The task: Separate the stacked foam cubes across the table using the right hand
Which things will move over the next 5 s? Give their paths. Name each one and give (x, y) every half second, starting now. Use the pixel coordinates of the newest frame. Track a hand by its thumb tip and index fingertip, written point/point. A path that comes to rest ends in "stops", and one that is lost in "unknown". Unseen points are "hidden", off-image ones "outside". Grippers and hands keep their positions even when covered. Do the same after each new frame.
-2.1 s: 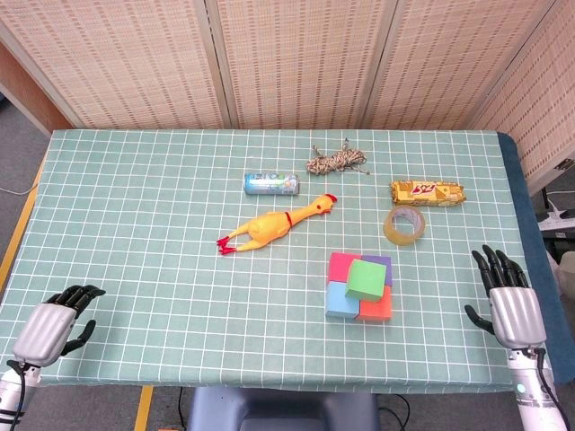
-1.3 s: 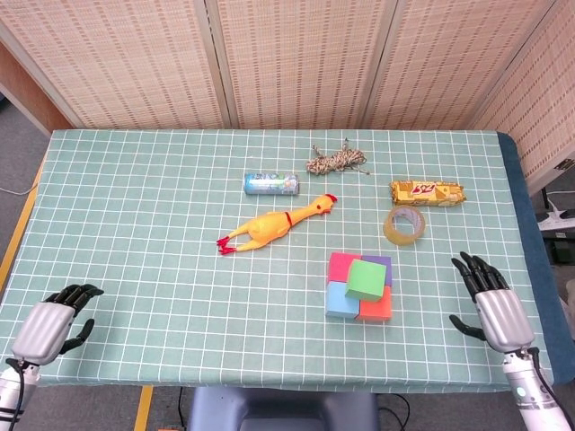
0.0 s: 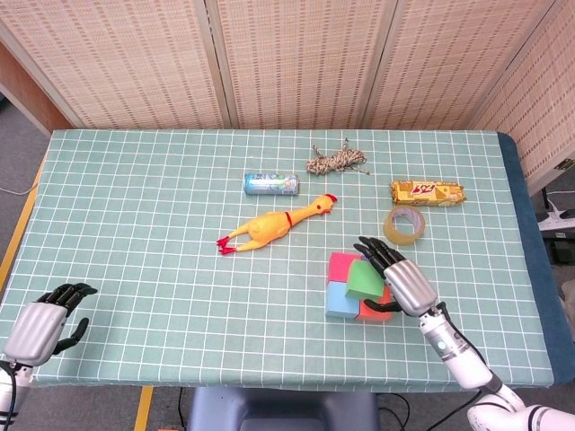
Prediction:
green foam cube: (366, 280) (370, 277) (400, 277) (452, 288) (474, 284) (473, 264) stops
purple foam cube: (377, 271) (377, 271) (377, 271) (377, 271) (377, 271) (377, 271) (376, 271) (368, 270) (356, 269) stops
pink-red foam cube: (344, 269) (344, 269) (344, 269) (344, 269) (344, 269) (344, 269) (344, 269) (338, 269) (326, 268) stops
right robot hand: (365, 301)/(354, 245) (368, 295)/(362, 254) (395, 292)/(392, 260) (446, 303)/(445, 271) (455, 310)/(453, 271) (434, 309)/(429, 258) (414, 311)/(404, 271) (396, 315)/(384, 275) (387, 317)/(372, 274) (384, 324)/(370, 273) (387, 338)/(370, 285)

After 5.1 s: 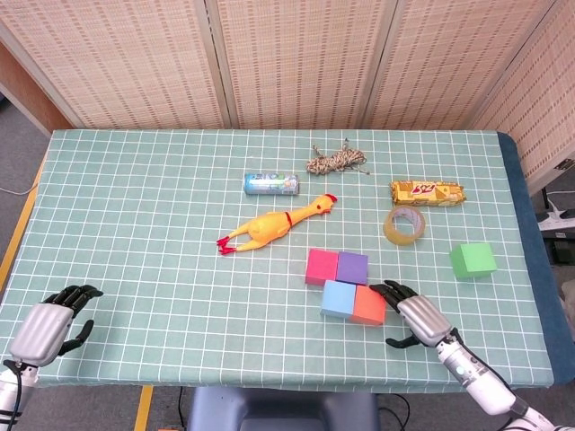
orange foam cube: (369, 305) (366, 310) (391, 308) (433, 310) (442, 310) (442, 303) stops
light blue foam cube: (338, 299) (333, 302) (332, 303) (332, 303) (332, 303) (332, 303) (330, 301) (328, 301) (330, 306) (333, 308) (356, 326)
right robot hand: (387, 340)/(370, 286) (370, 329)/(362, 291) (395, 325)/(387, 288) (438, 329)/(430, 289) (446, 335)/(433, 287) (413, 335)/(389, 287) (372, 328)/(340, 296) (349, 318)/(317, 298) (341, 319)/(309, 300) (342, 322)/(313, 304) (364, 339)/(337, 318)

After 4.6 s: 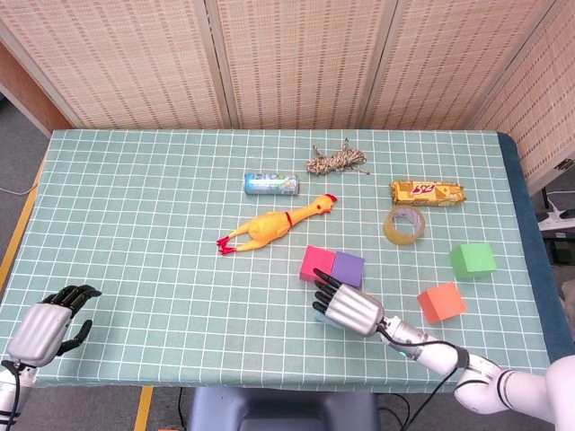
light blue foam cube: (333, 309) (365, 332) (358, 328) (351, 323) (344, 314) stops
purple foam cube: (346, 271) (346, 271) (346, 271) (346, 271) (346, 271) (346, 271) (346, 271) (349, 270) (371, 262) (395, 253) (385, 255)
right robot hand: (342, 323)/(314, 305) (372, 345)/(345, 323) (369, 336)/(335, 308) (365, 324)/(328, 289) (356, 303)/(332, 259) (354, 292)/(335, 248) (347, 290)/(331, 249) (349, 287)/(336, 251) (369, 279)/(360, 245) (393, 268)/(385, 232) (385, 268)/(375, 221)

